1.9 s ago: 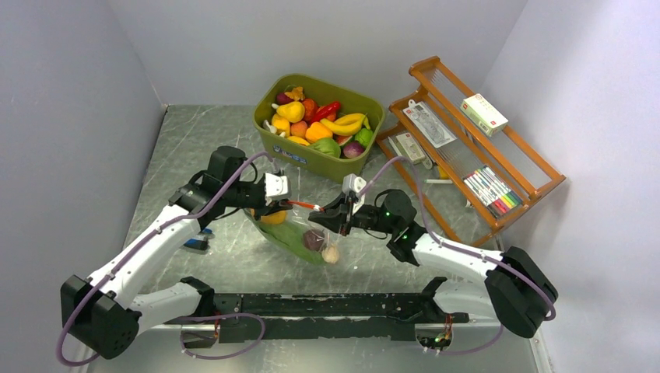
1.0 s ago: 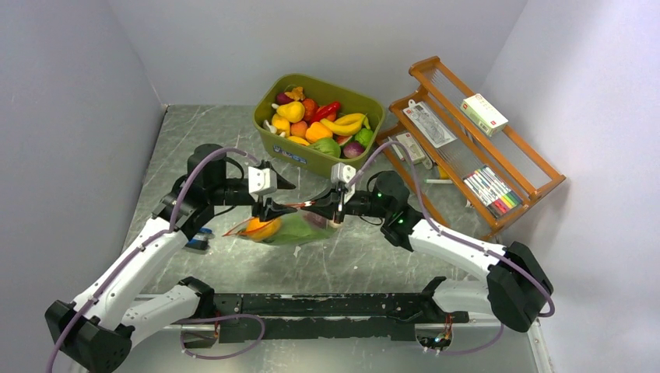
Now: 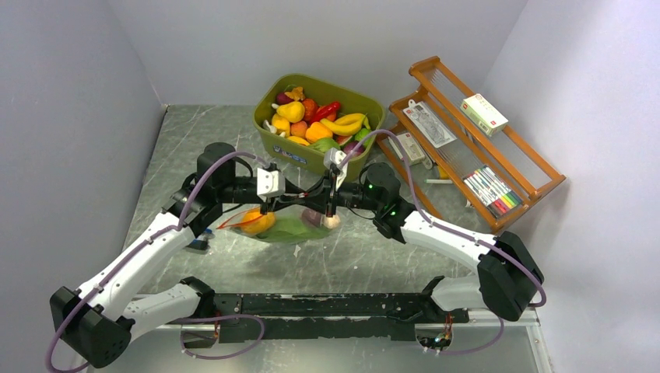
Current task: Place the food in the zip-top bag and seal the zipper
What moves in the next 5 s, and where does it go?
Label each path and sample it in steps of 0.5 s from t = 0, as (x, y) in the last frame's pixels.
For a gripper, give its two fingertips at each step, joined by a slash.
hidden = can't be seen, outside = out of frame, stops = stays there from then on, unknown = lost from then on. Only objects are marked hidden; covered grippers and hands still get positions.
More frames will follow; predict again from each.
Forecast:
clear zip-top bag with red zipper: (284, 219) (286, 219) (292, 221) (293, 223) (294, 224) (292, 224) (292, 224) (297, 221) (304, 219) (302, 218) (308, 213)
orange toy fruit: (258, 222) (258, 218) (259, 213) (261, 214) (267, 221) (269, 224) (270, 225) (275, 218) (281, 217) (280, 215) (289, 211)
dark purple round fruit: (311, 216) (312, 219) (312, 226) (315, 228) (321, 226) (322, 227) (322, 225) (325, 224) (330, 220) (327, 222) (329, 216)
white garlic bulb: (332, 222) (332, 226) (331, 235) (332, 236) (339, 235) (341, 233) (341, 231) (341, 232) (347, 227) (341, 230) (341, 223)
robot's left gripper: (305, 193)/(305, 200) (304, 195)/(304, 198) (302, 198)/(303, 202) (301, 200)/(301, 204) (301, 201)/(301, 204) (302, 202)/(302, 206) (302, 202)/(302, 206) (300, 203)/(300, 206) (297, 203)/(297, 206) (291, 198)/(292, 201) (287, 199)/(287, 203)
robot's right gripper: (294, 200)/(294, 199) (296, 200)/(296, 199) (299, 204)/(299, 202) (302, 206)/(302, 205) (306, 213)/(308, 204) (300, 205)/(302, 197) (304, 204)/(305, 203) (310, 200)/(311, 199) (320, 196)/(321, 195) (329, 187)/(330, 186) (343, 184)/(344, 183)

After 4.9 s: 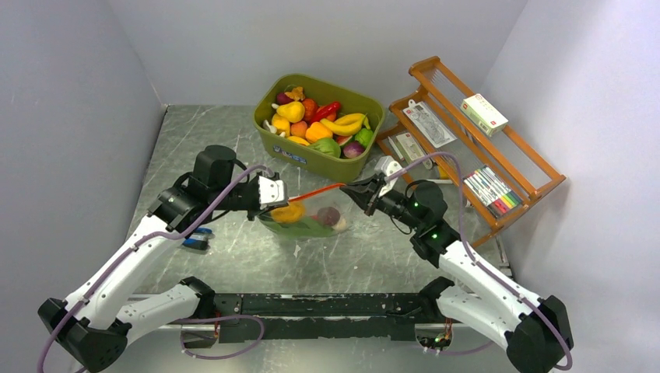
clear zip-top bag with red zipper: (307, 213) (318, 208) (322, 210) (319, 208) (319, 213) (320, 222) (322, 232) (323, 241) (324, 248) (320, 242) (320, 242)
orange toy fruit: (288, 211) (302, 207) (309, 208) (305, 204) (306, 210) (310, 222) (314, 235) (318, 247) (321, 257) (316, 251) (316, 251)
green leafy vegetable: (301, 228) (312, 225) (315, 227) (312, 224) (311, 224) (312, 227) (312, 230) (313, 233) (314, 235) (319, 228) (319, 228)
dark purple round fruit: (328, 216) (341, 212) (346, 215) (343, 214) (341, 217) (341, 224) (340, 230) (340, 237) (339, 242) stops
white garlic bulb: (339, 224) (353, 218) (357, 223) (352, 221) (350, 219) (350, 219) (350, 218) (350, 218) (351, 218) (359, 225) (359, 225)
red chili pepper: hidden hidden hidden hidden hidden hidden hidden hidden (317, 205) (330, 200) (330, 200)
bumpy green round fruit: hidden hidden hidden hidden hidden hidden hidden hidden (301, 216) (313, 206) (313, 206)
robot's left gripper: (287, 199)/(288, 203) (283, 201)/(283, 204) (279, 202)/(279, 206) (277, 201)/(277, 204) (265, 168)/(266, 172) (273, 209)/(275, 219) (278, 204)/(283, 230) (268, 198)/(290, 211) (286, 223)/(296, 224) (296, 183)/(297, 183) (266, 161)/(294, 165)
robot's right gripper: (342, 185)/(342, 184) (356, 178)/(357, 177) (365, 179)/(365, 178) (363, 181)/(364, 180) (354, 161)/(355, 160) (355, 192)/(360, 186) (356, 191)/(378, 179) (375, 181)/(402, 182) (377, 180)/(405, 180) (373, 178)/(398, 177) (376, 170)/(406, 170)

